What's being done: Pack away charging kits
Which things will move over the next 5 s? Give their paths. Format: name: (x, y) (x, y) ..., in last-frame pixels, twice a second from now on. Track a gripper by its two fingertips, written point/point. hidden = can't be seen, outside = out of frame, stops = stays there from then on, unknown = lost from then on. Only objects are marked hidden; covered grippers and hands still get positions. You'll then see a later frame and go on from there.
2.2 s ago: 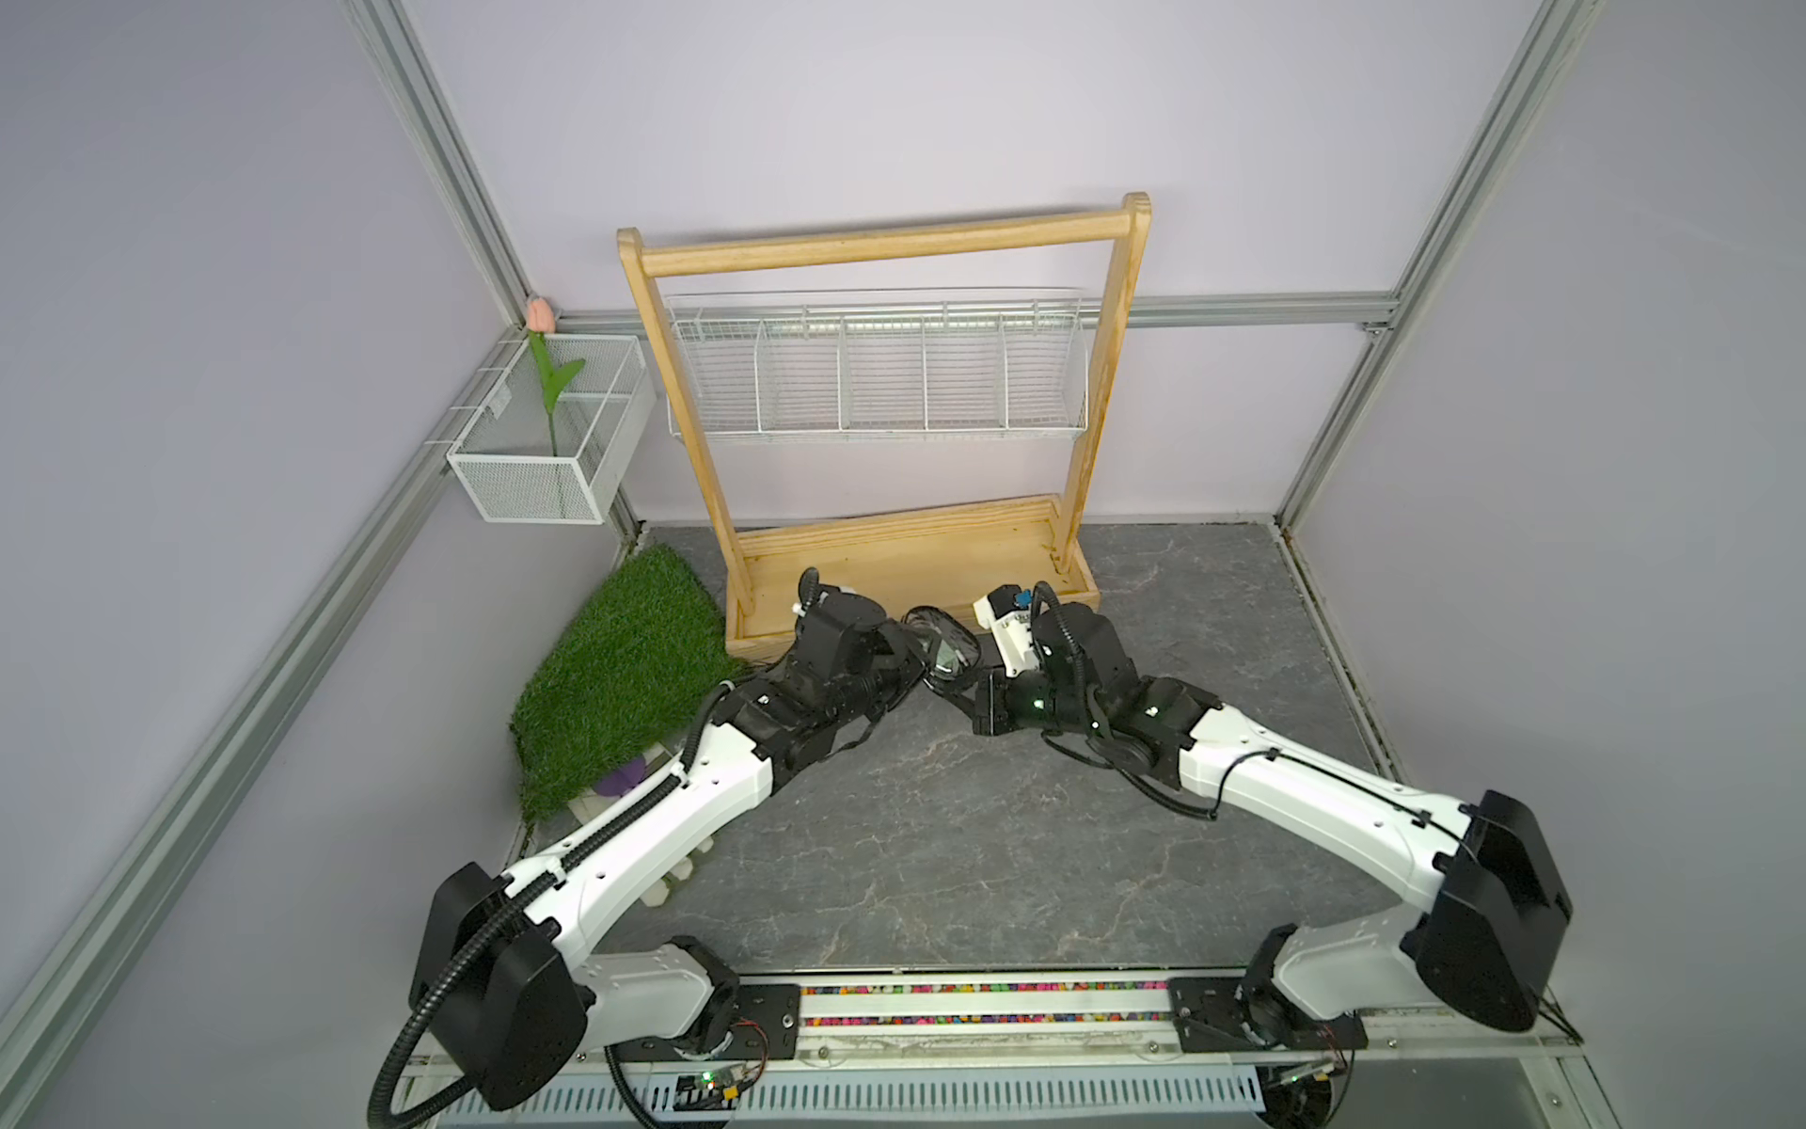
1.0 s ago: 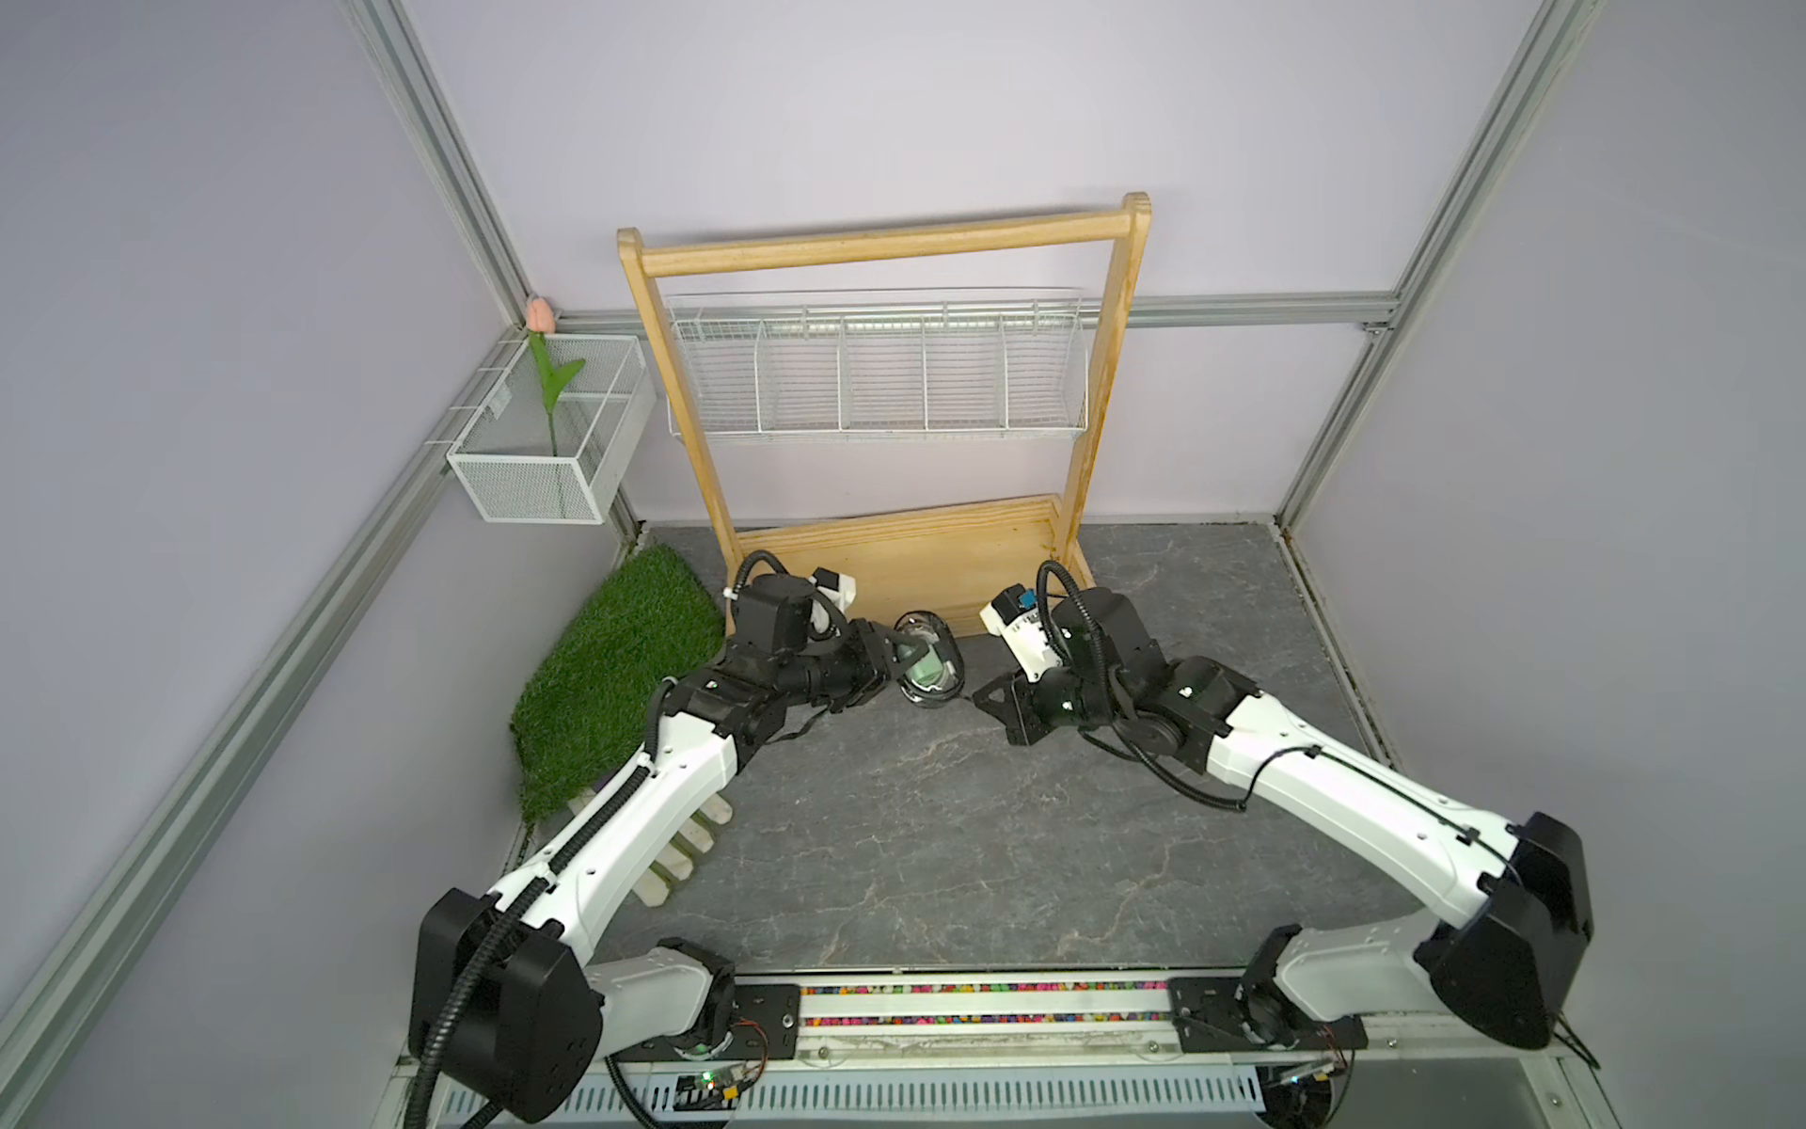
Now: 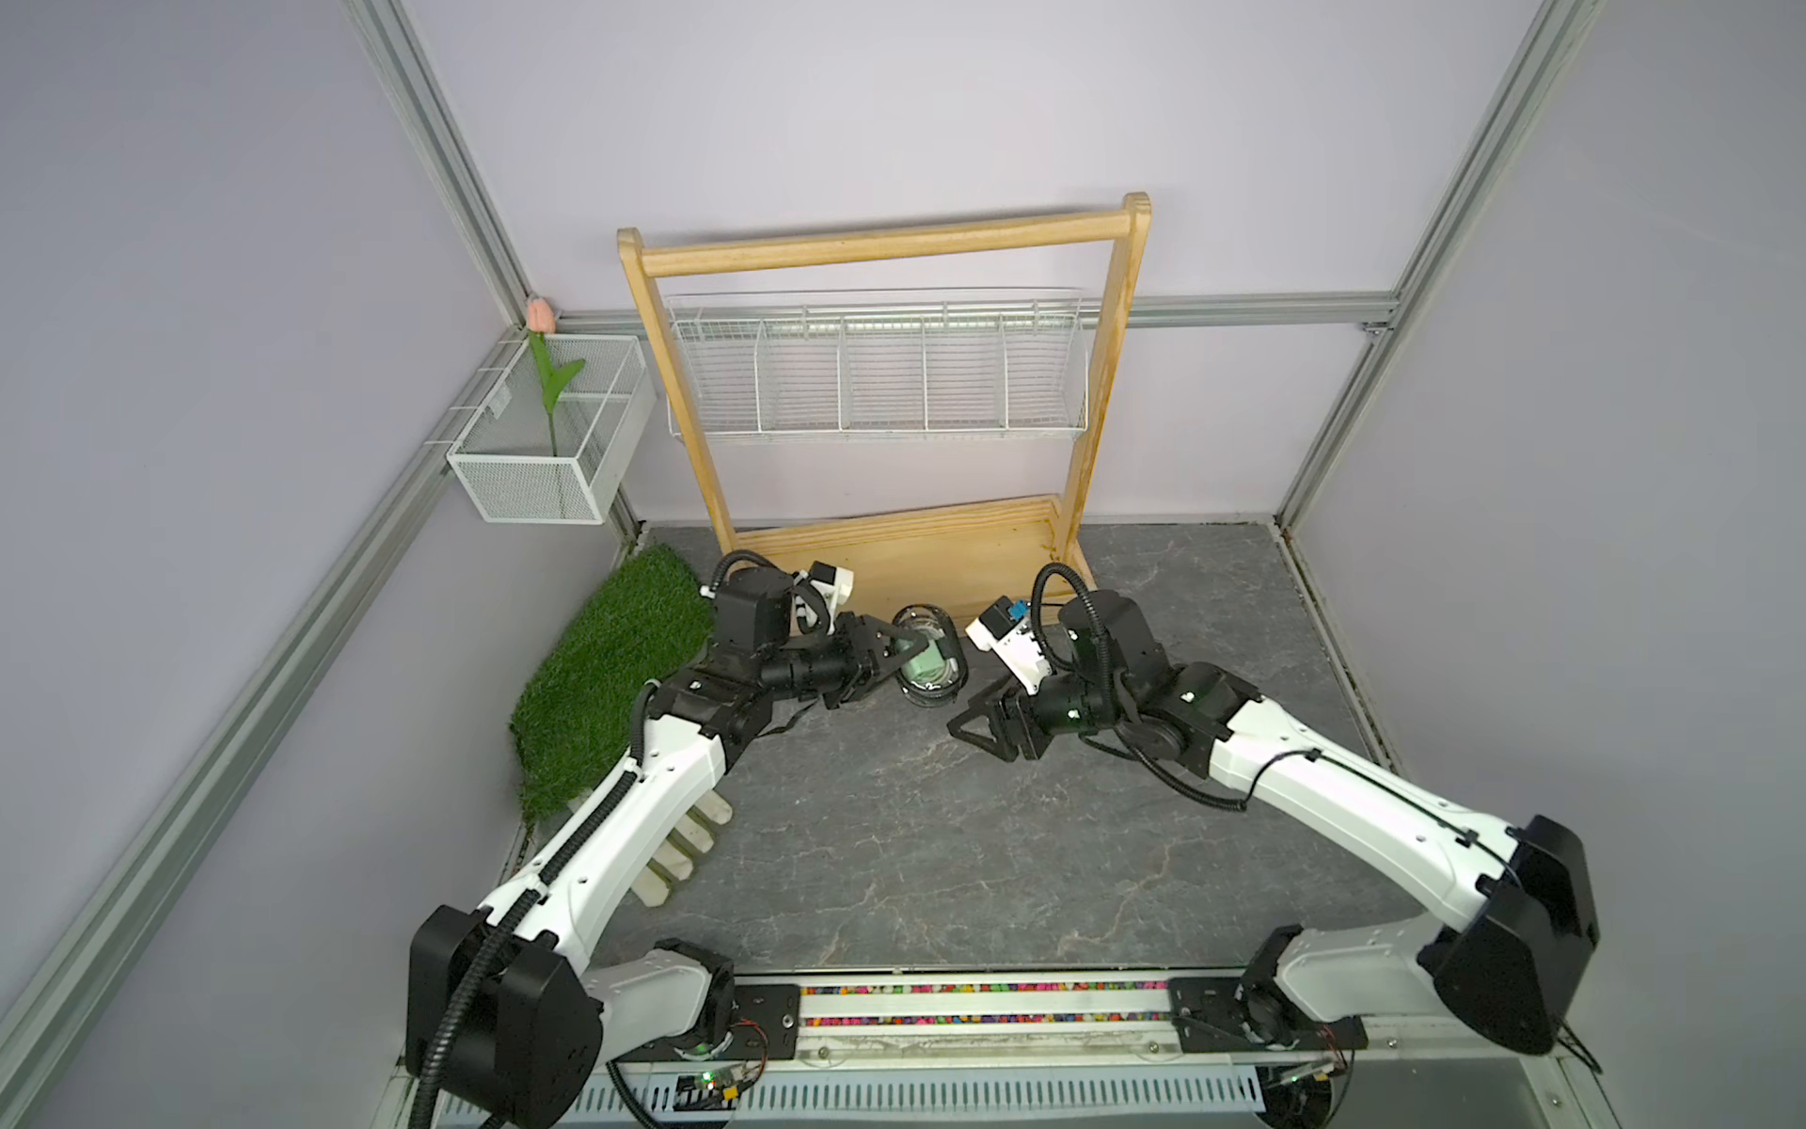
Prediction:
robot's right gripper: (949, 728)/(969, 706) (940, 714)/(956, 697) (941, 705)/(948, 699) (945, 708)/(946, 707) (969, 710)/(970, 709) (949, 741)/(960, 722) (936, 747)/(949, 725) (929, 734)/(942, 713) (924, 718)/(930, 710) (934, 703)/(934, 702) (962, 693)/(963, 692)

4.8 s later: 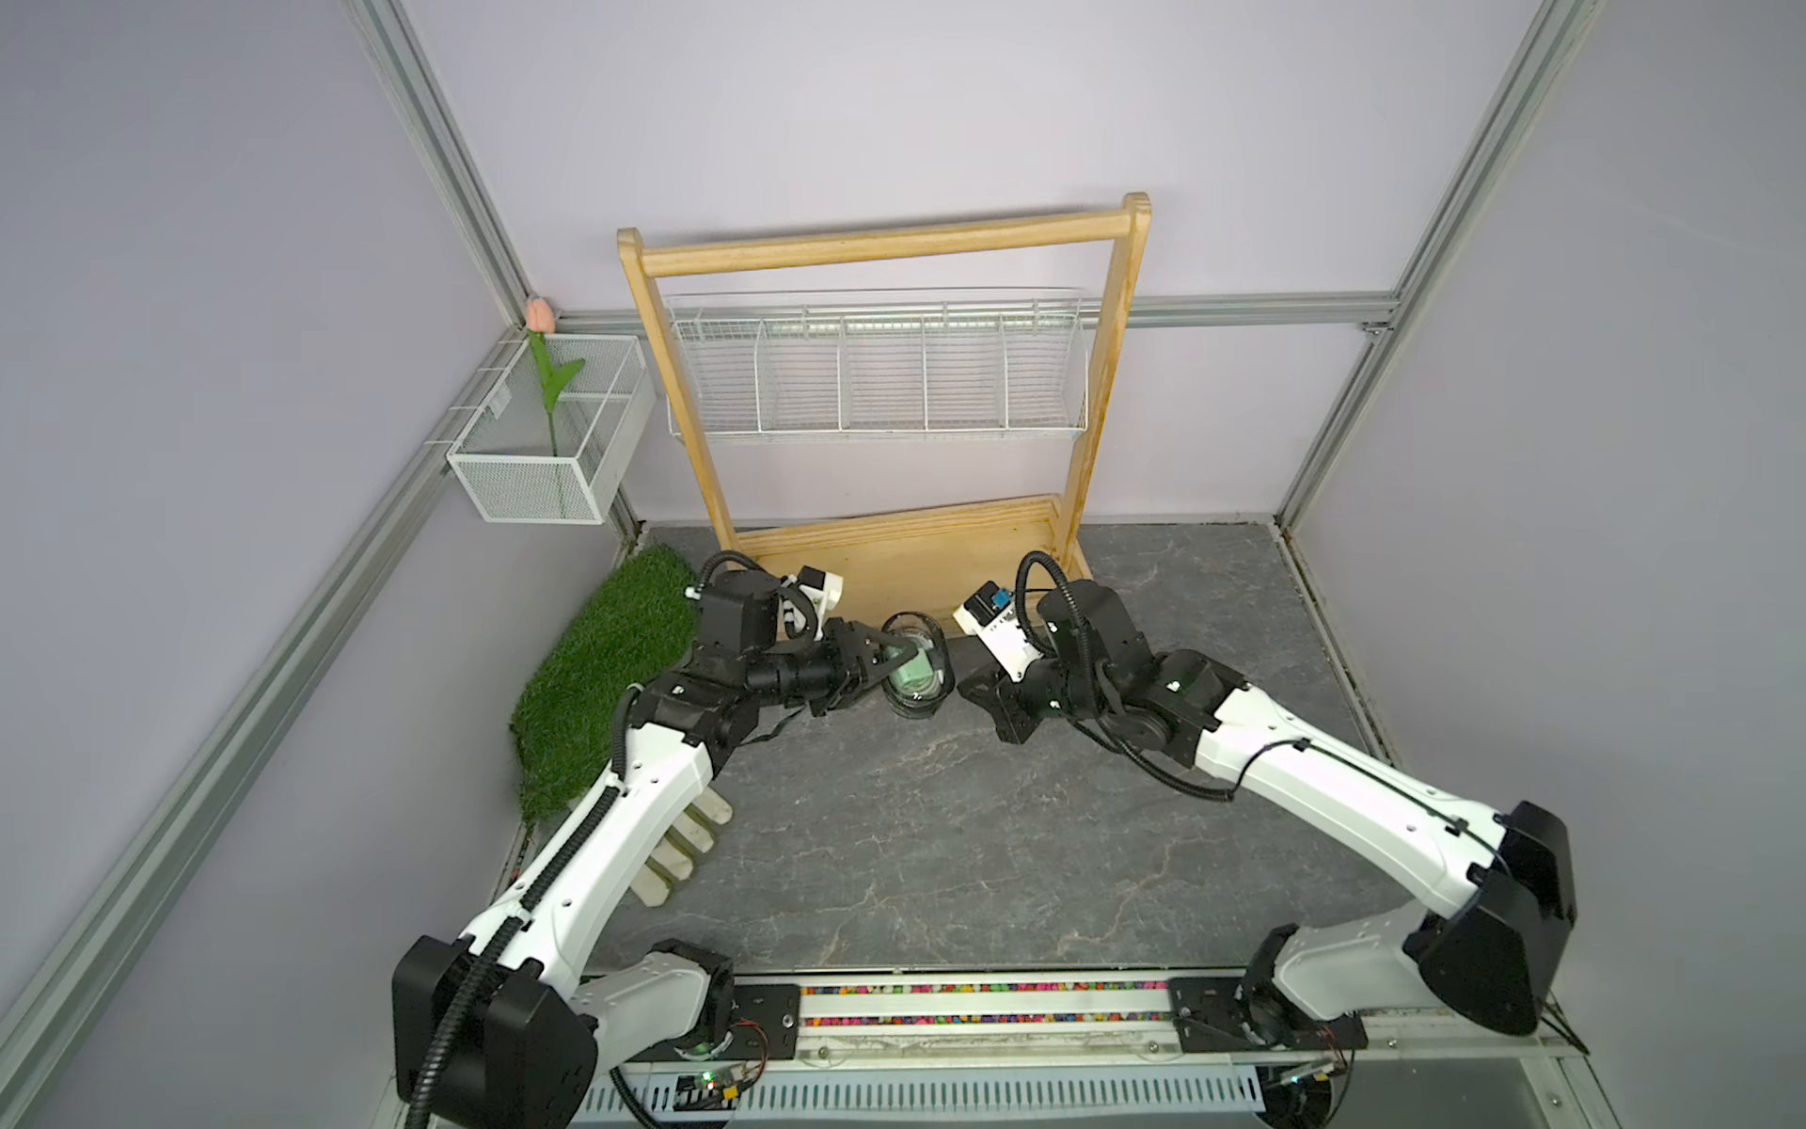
clear black-rimmed pouch with green charger: (914, 663) (914, 666) (913, 663) (911, 659) (911, 653) (917, 654) (925, 664) (934, 679) (944, 690) (951, 695) (957, 700)
robot's left gripper: (902, 664)/(912, 652) (902, 666)/(912, 654) (901, 663)/(912, 651) (901, 657)/(912, 645) (900, 654)/(911, 642) (900, 658)/(911, 647) (905, 670)/(917, 660) (921, 685)/(932, 678) (929, 695)/(940, 689) (937, 701)/(948, 697) (942, 707)/(952, 704)
robot's right gripper: (960, 690)/(961, 689) (935, 723)/(948, 704) (922, 725)/(935, 706) (923, 708)/(926, 704) (934, 699)/(934, 698) (954, 689)/(955, 689) (967, 691)/(968, 690) (981, 699)/(981, 698) (989, 685)/(990, 684) (990, 680)/(991, 678) (1005, 680)/(1005, 679)

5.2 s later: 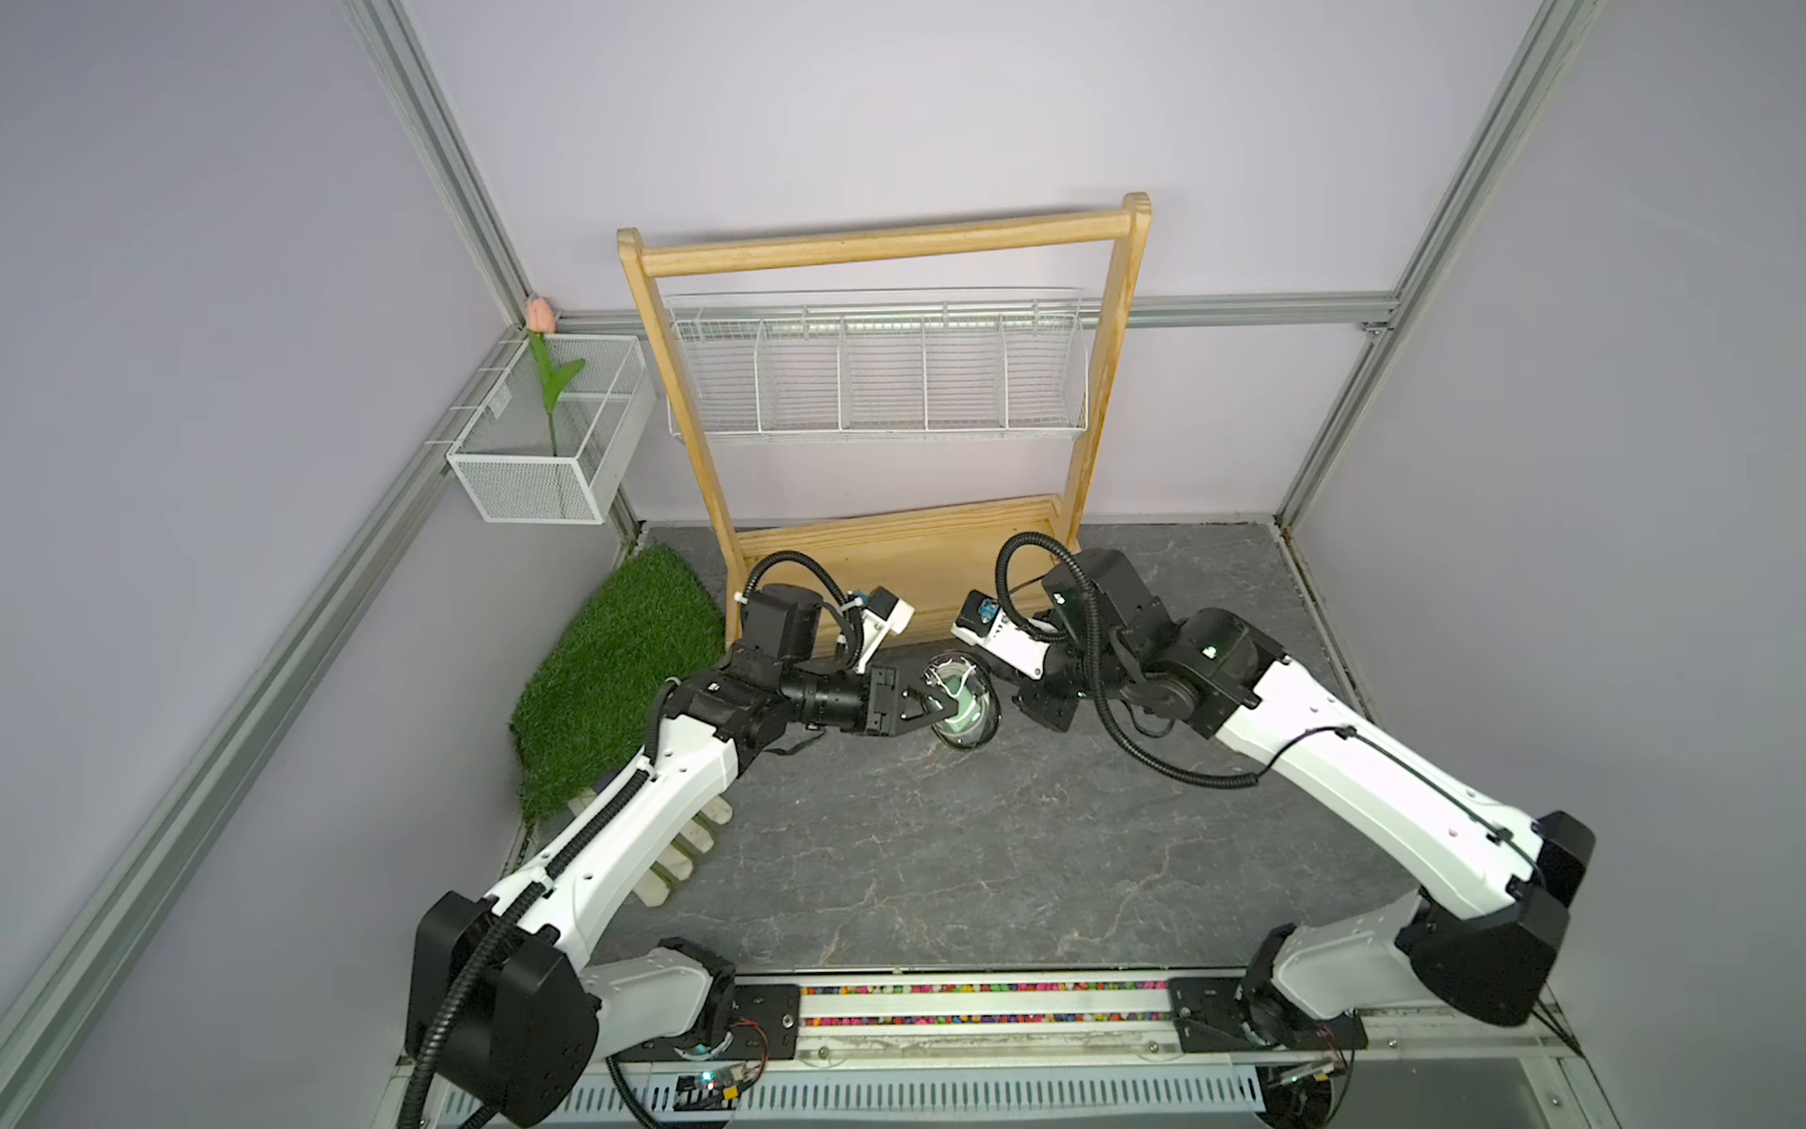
clear black-rimmed pouch with green charger: (959, 703) (970, 724) (988, 758) (990, 771) (993, 773) (976, 733) (959, 652) (948, 635) stops
robot's left gripper: (944, 713)/(953, 712) (943, 730)/(953, 730) (973, 760)/(982, 765) (971, 764)/(980, 770) (973, 765)/(982, 771) (943, 713)/(975, 724) (920, 658)/(945, 648) (935, 629)/(944, 618) (929, 624)/(932, 619) (913, 613)/(918, 605) (920, 627)/(927, 618)
robot's right gripper: (997, 669)/(997, 668) (988, 696)/(1001, 667) (1001, 694)/(1017, 655) (986, 722)/(989, 706) (984, 729)/(985, 726) (976, 694)/(977, 693) (980, 620)/(981, 620) (976, 610)/(977, 610) (966, 612)/(972, 615) (1001, 638)/(1024, 627) (956, 691)/(979, 671)

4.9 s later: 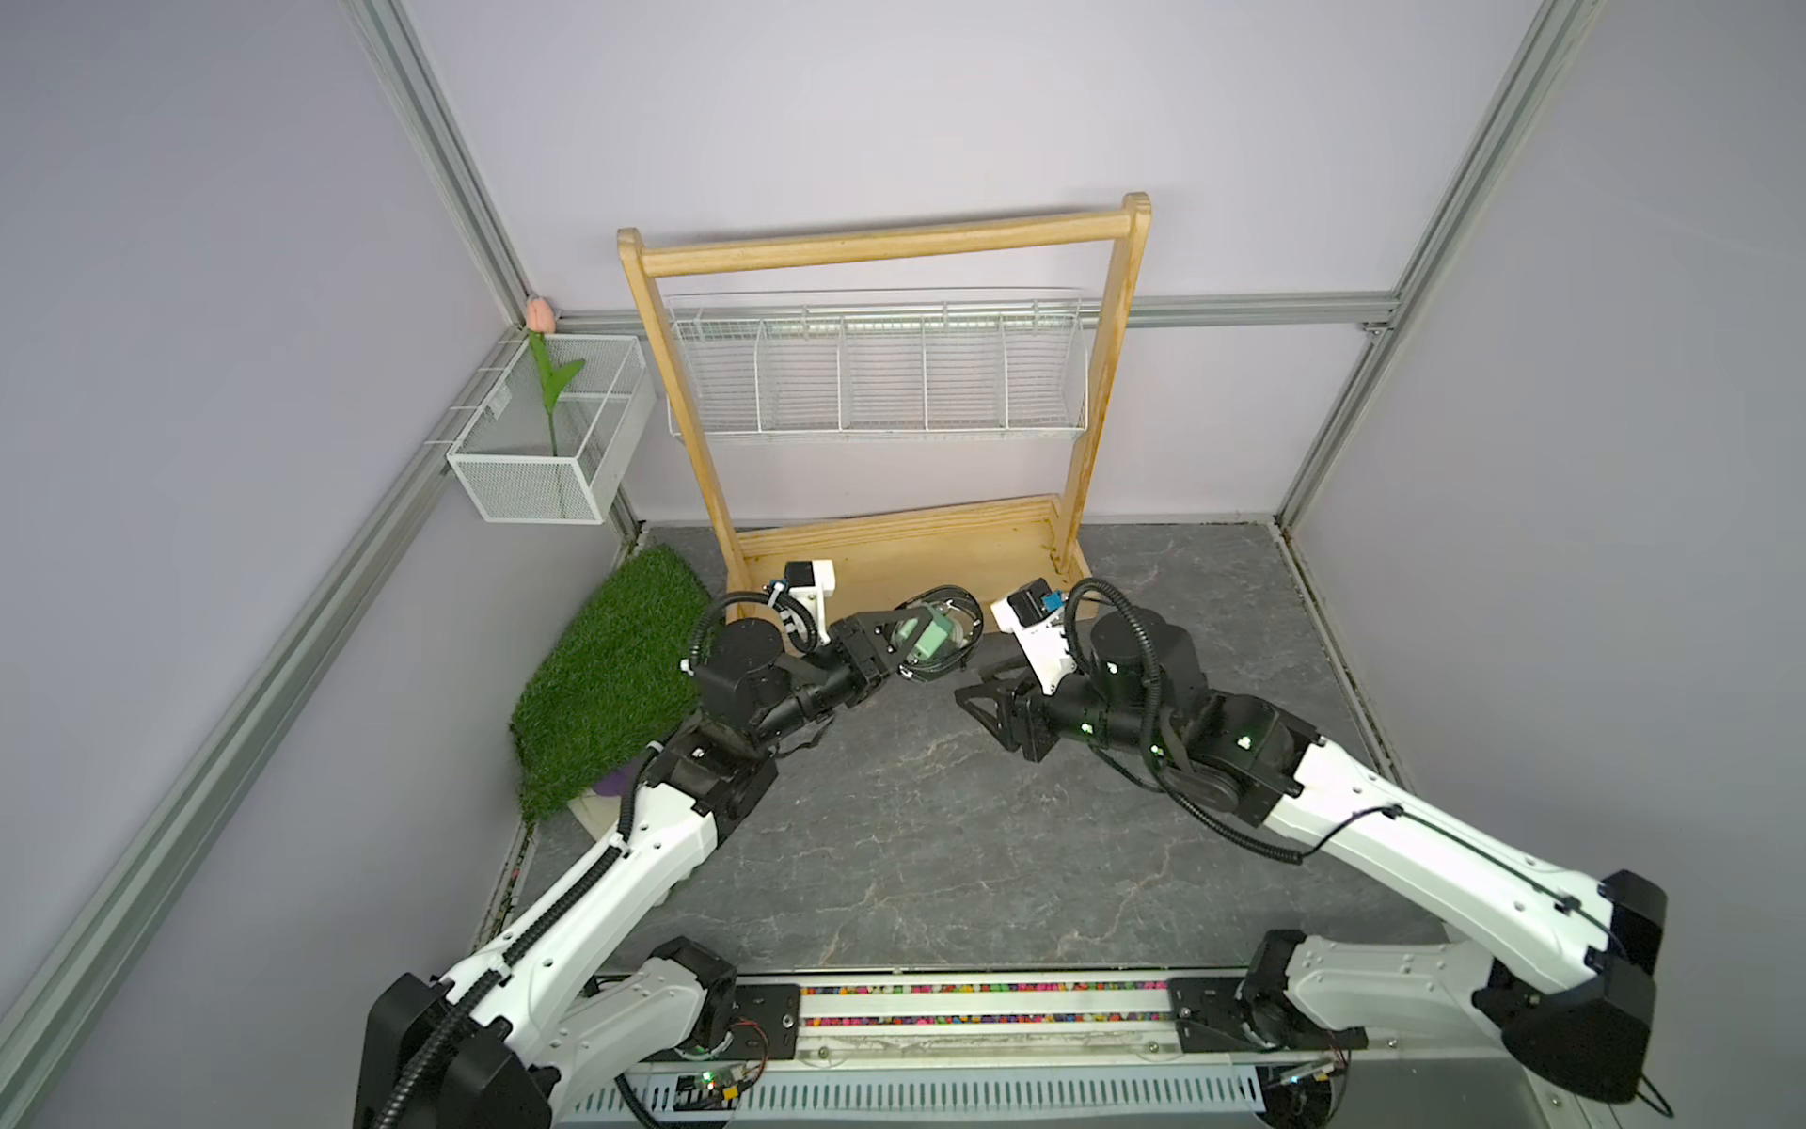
clear black-rimmed pouch with green charger: (937, 632) (937, 635) (937, 635) (938, 635) (942, 635) (943, 644) (949, 671) (953, 698) (963, 716) (971, 740) (974, 755)
robot's left gripper: (919, 626)/(926, 617) (922, 629)/(929, 621) (923, 629)/(930, 621) (925, 622)/(931, 614) (927, 625)/(933, 617) (927, 632)/(936, 625) (940, 661)/(948, 660) (946, 687)/(953, 689) (952, 694)/(959, 697) (968, 728)/(975, 734) (970, 743)/(978, 751)
robot's right gripper: (956, 695)/(979, 676) (948, 687)/(969, 668) (948, 676)/(963, 662) (957, 668)/(961, 665) (975, 665)/(976, 664) (991, 662)/(992, 661) (1011, 671)/(1011, 670) (1014, 691)/(1015, 689) (1019, 693)/(1020, 692) (1027, 716)/(1027, 715) (1027, 727)/(1028, 726)

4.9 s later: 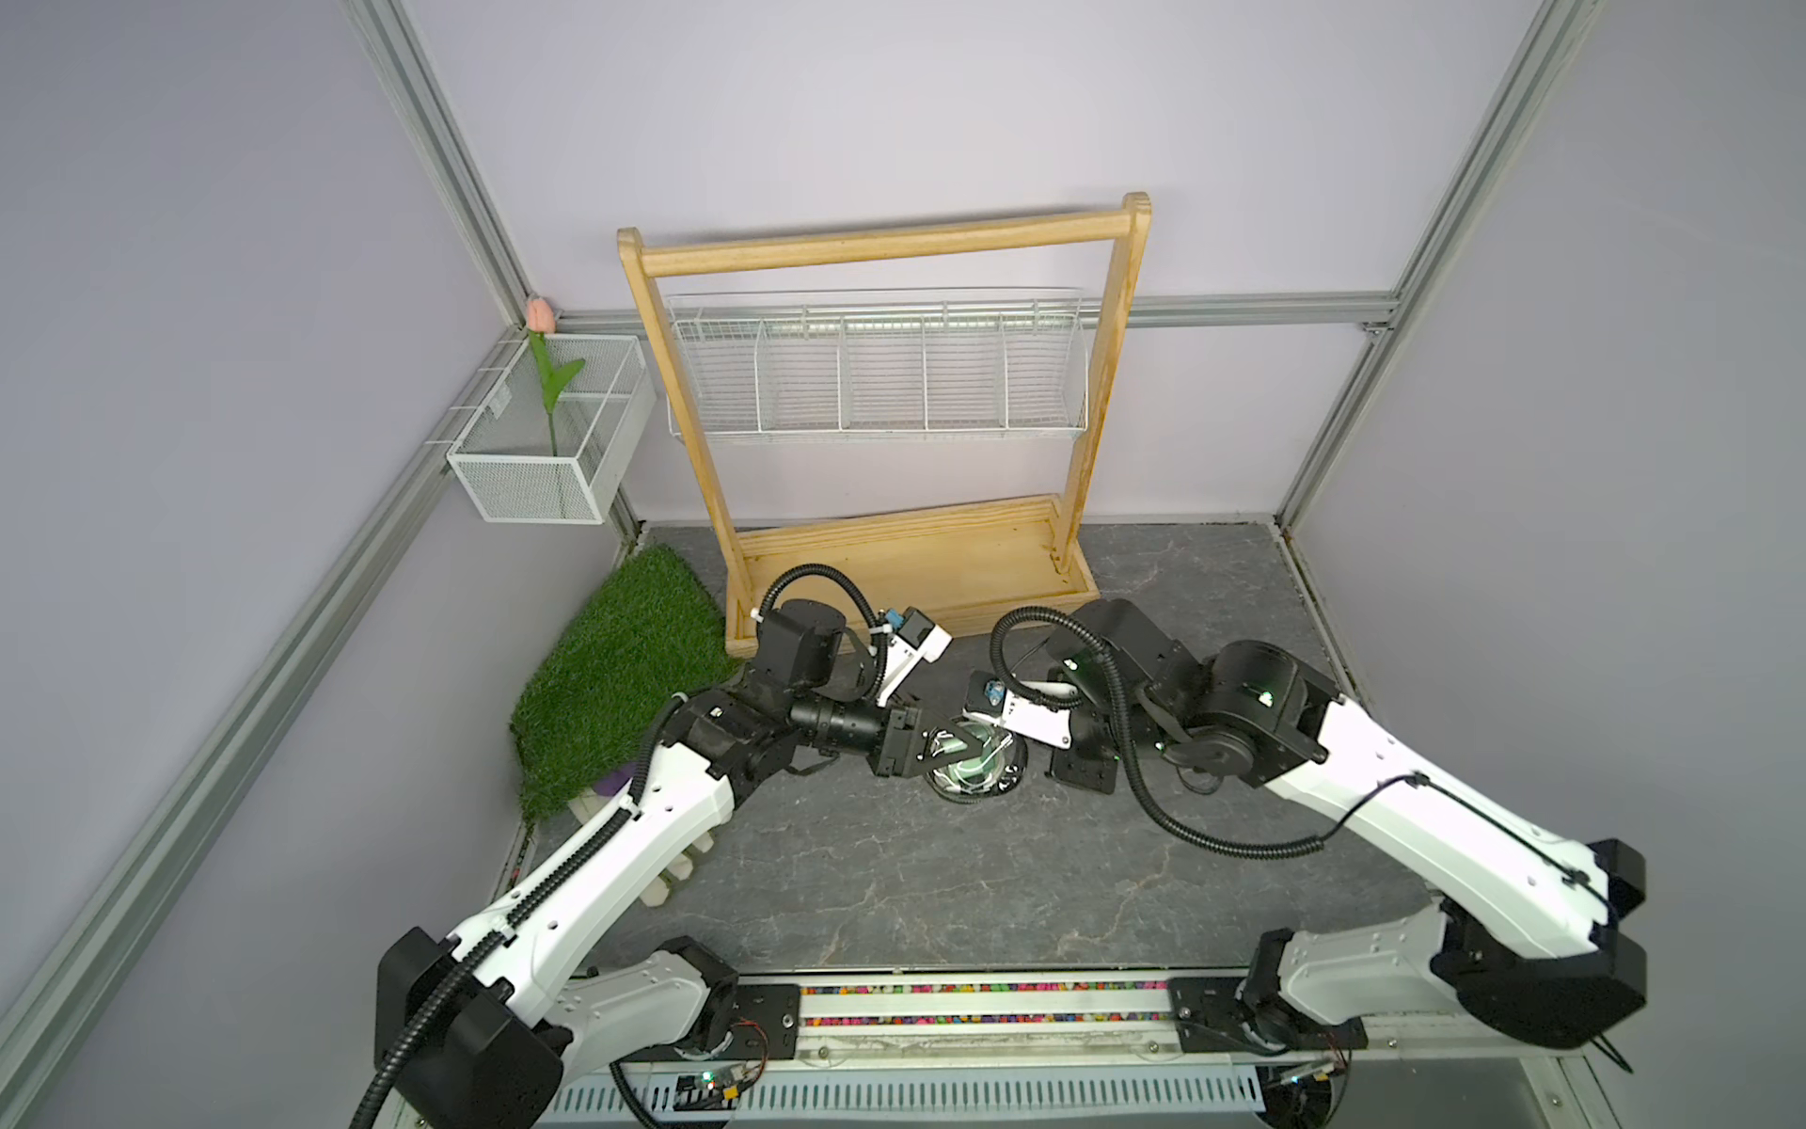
clear black-rimmed pouch with green charger: (974, 756) (976, 748) (982, 793) (973, 779) (964, 765) (962, 762) (960, 765) (953, 749) (948, 740) (948, 720) (947, 676)
robot's left gripper: (970, 744)/(978, 751) (971, 737)/(979, 746) (975, 777)/(984, 783) (956, 759)/(963, 765) (954, 746)/(960, 752) (954, 744)/(961, 751) (951, 745)/(959, 751) (945, 729)/(954, 733) (943, 706)/(951, 707) (929, 689)/(950, 685) (918, 694)/(939, 679)
robot's right gripper: (1026, 729)/(1026, 728) (1028, 714)/(1029, 712) (1017, 664)/(1017, 663) (1014, 678)/(1036, 623) (976, 728)/(983, 696) (966, 729)/(966, 722) (966, 730)/(966, 729) (959, 713)/(959, 712) (951, 683)/(952, 683) (946, 683)/(946, 683) (967, 640)/(968, 640)

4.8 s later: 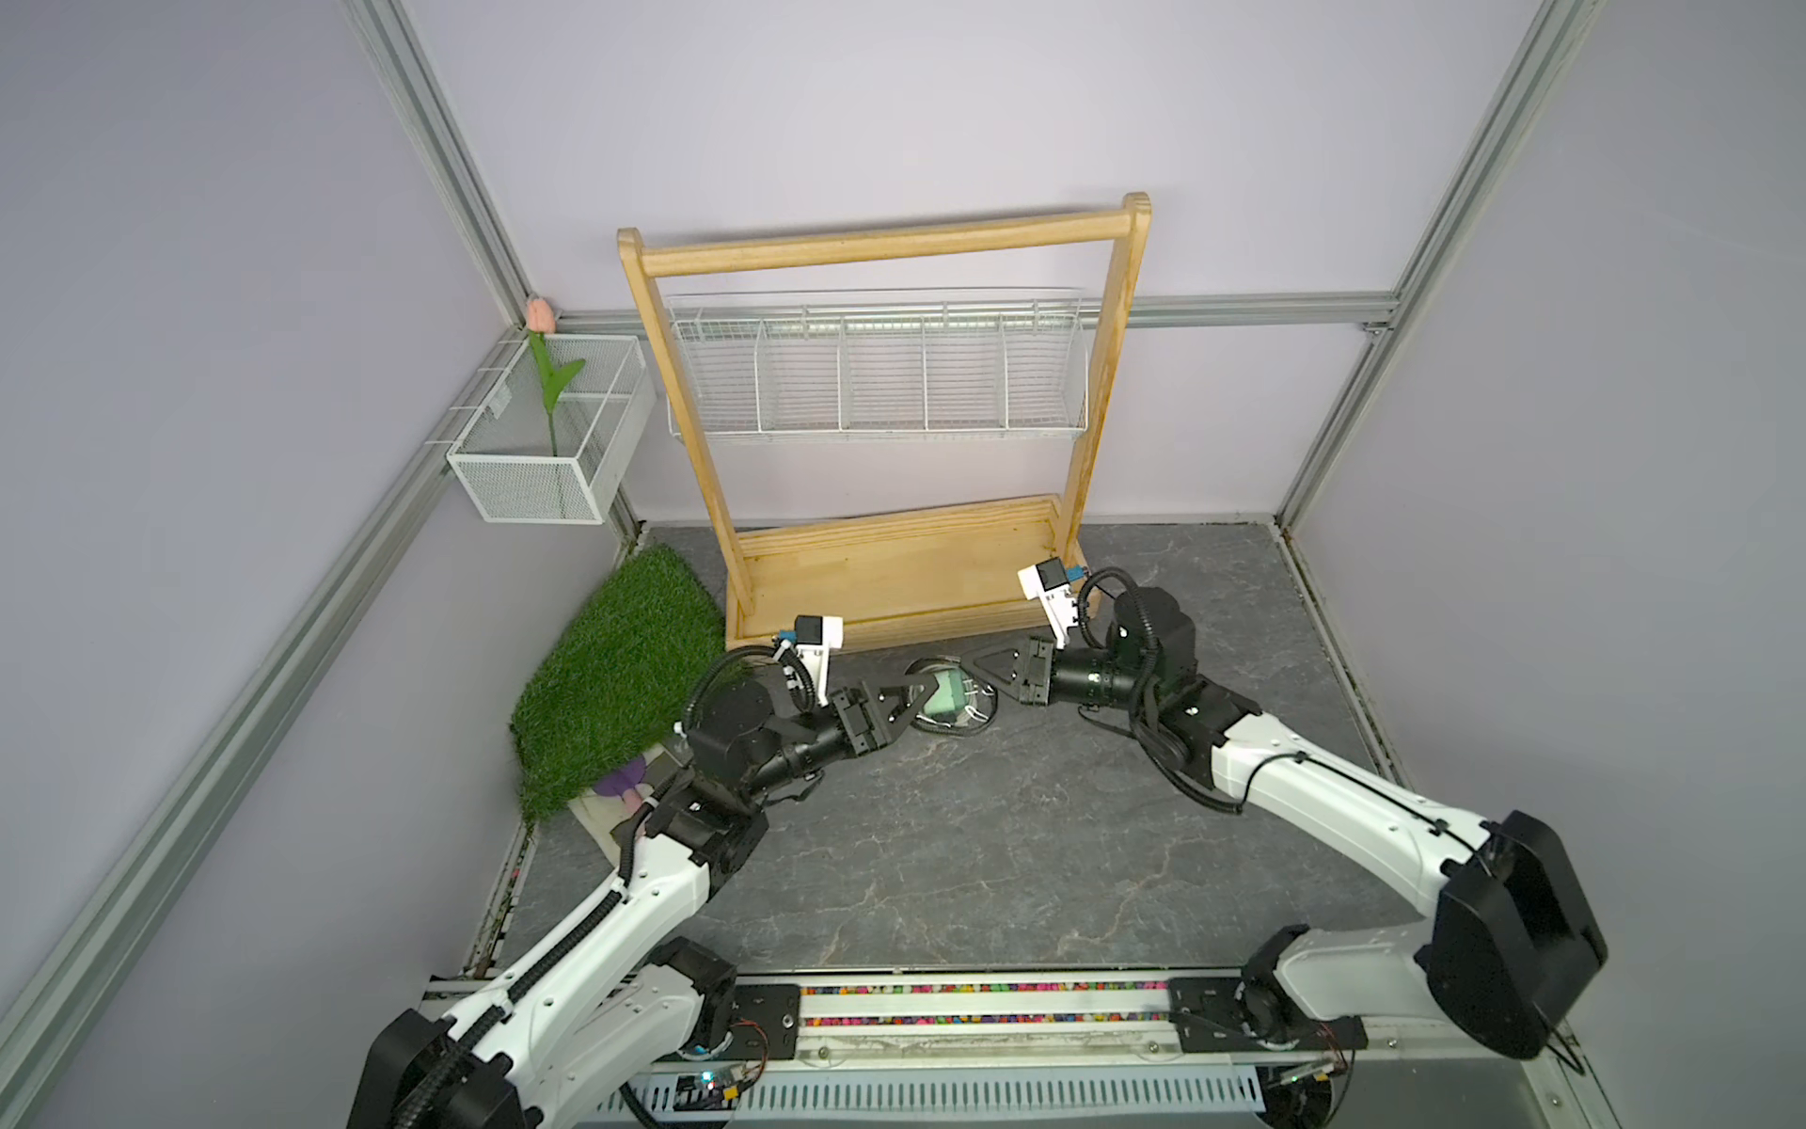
clear black-rimmed pouch with green charger: (951, 694) (937, 671) (917, 668) (911, 657) (924, 663) (923, 665) (920, 665) (921, 672) (926, 688) (938, 714) (959, 761)
robot's left gripper: (913, 692)/(933, 683) (923, 681)/(941, 664) (921, 657)/(925, 650) (930, 637)/(933, 632) (940, 648)/(943, 643) (939, 648)/(941, 643) (938, 648)/(940, 644) (936, 652)/(938, 648) (942, 677)/(947, 674) (925, 676)/(932, 672) (985, 769)/(997, 765)
robot's right gripper: (961, 660)/(962, 660) (948, 641)/(949, 642) (941, 648)/(949, 652) (982, 682)/(997, 662) (975, 729)/(992, 697) (951, 715)/(966, 686) (959, 694)/(963, 688) (967, 689)/(968, 688) (969, 700)/(969, 698) (976, 706)/(994, 672) (1023, 702)/(1055, 668)

